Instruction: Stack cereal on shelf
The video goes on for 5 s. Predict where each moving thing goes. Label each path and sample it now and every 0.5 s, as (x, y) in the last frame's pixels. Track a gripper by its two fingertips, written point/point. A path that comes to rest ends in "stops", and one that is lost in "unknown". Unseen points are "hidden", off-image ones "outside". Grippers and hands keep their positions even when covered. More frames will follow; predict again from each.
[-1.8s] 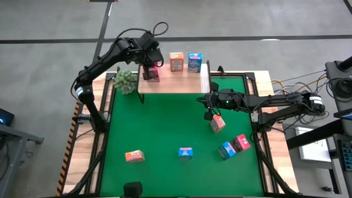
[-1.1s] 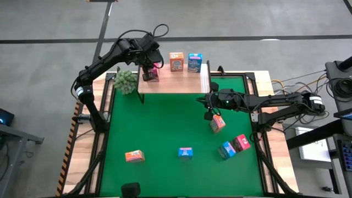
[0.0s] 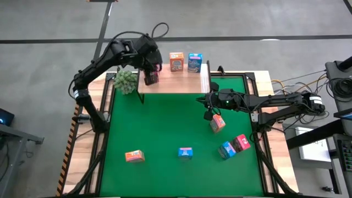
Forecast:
orange cereal box: (217, 124) (217, 124) (217, 124) (217, 124) (217, 124) (217, 124) (217, 124) (215, 122) (205, 113) (195, 103) (187, 91)
robot's left gripper: (158, 69)/(158, 69) (166, 91)/(166, 91) (164, 102)/(164, 102) (159, 102)/(159, 102) stops
robot's right gripper: (195, 100)/(196, 99) (195, 103)/(195, 103) (197, 112)/(197, 112) (215, 119)/(215, 119) (220, 120)/(222, 118) (215, 125)/(223, 118) (215, 126)/(221, 120) (216, 124)/(220, 121) (212, 122)/(215, 119) (199, 109)/(202, 105) (191, 90)/(193, 85)

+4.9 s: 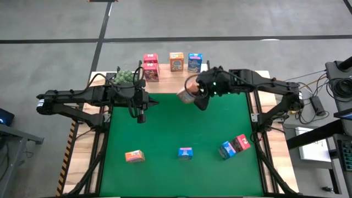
orange cereal box: (188, 93) (183, 83) (183, 78) (185, 78) (185, 78) (185, 79) (185, 79) (185, 78) (185, 76) (182, 75) (178, 73)
robot's right gripper: (192, 93)/(195, 88) (183, 82)/(185, 77) (181, 78)/(183, 73) (179, 78)/(182, 70) (185, 80)/(187, 73) (193, 91)/(193, 91) (192, 88)/(192, 88) (182, 81)/(182, 81) (186, 86)/(186, 86) (191, 79)/(191, 79) (185, 76)/(185, 76)

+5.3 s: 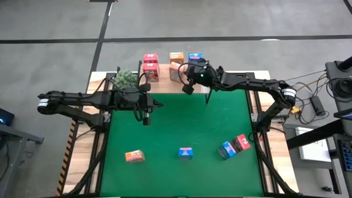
robot's left gripper: (164, 105)/(164, 105) (164, 105)/(164, 105) (164, 105)/(164, 105) (164, 105)/(164, 105) (164, 105)/(164, 105) (164, 105)/(164, 105) (164, 104)/(164, 104) (164, 105)/(164, 105) (164, 105)/(164, 105) (165, 116)/(165, 116) (165, 124)/(165, 124)
robot's right gripper: (184, 72)/(184, 72) (185, 83)/(185, 83) (179, 78)/(179, 78) (181, 74)/(181, 74) (183, 74)/(183, 74) (186, 71)/(186, 71) (185, 71)/(185, 71) (185, 72)/(185, 72) (189, 78)/(189, 78) (190, 114)/(190, 114) (191, 142)/(191, 142)

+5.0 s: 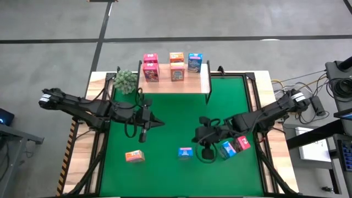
blue cereal box: (185, 153) (185, 153) (185, 153) (185, 153) (185, 153) (186, 153) (186, 151) (190, 121) (193, 97) (196, 76) (196, 74)
robot's left gripper: (165, 124)/(165, 124) (163, 133)/(163, 133) (164, 130)/(164, 130) stops
robot's right gripper: (191, 142)/(191, 142) (189, 149)/(188, 144) (188, 156)/(188, 147) (188, 157)/(188, 147) (188, 157)/(187, 148) (188, 156)/(187, 149) (189, 152)/(188, 145) (195, 122)/(195, 115) (196, 93)/(196, 86) (200, 76)/(200, 70) (197, 74)/(197, 68)

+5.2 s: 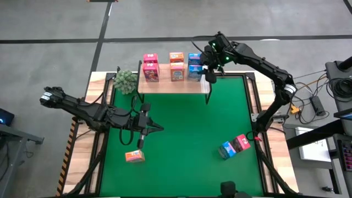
robot's right gripper: (197, 74)/(197, 68) (197, 74)/(197, 68) (197, 73)/(197, 67) (197, 74)/(197, 67) (196, 71)/(197, 63) (201, 73)/(201, 68) (204, 70)/(204, 70) (203, 69)/(203, 69) (202, 68)/(202, 68) (203, 67)/(204, 67) (193, 61)/(193, 61)

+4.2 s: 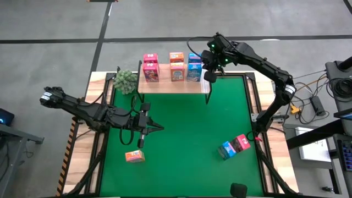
robot's left gripper: (164, 128)/(164, 128) (164, 128)/(164, 128) (164, 128)/(164, 128) (164, 128)/(164, 128) (164, 128)/(164, 128) (164, 128)/(164, 128) (164, 128)/(164, 128) (161, 136)/(161, 136) (152, 146)/(152, 146) (132, 155)/(133, 156) (132, 153)/(134, 161)
robot's right gripper: (202, 68)/(202, 68) (203, 62)/(203, 62) (190, 62)/(190, 62) (190, 64)/(190, 64) (192, 65)/(192, 64) (192, 64)/(192, 64) (191, 68)/(191, 68) (191, 98)/(191, 98) (192, 108)/(192, 108) (192, 110)/(192, 110) (194, 116)/(194, 116)

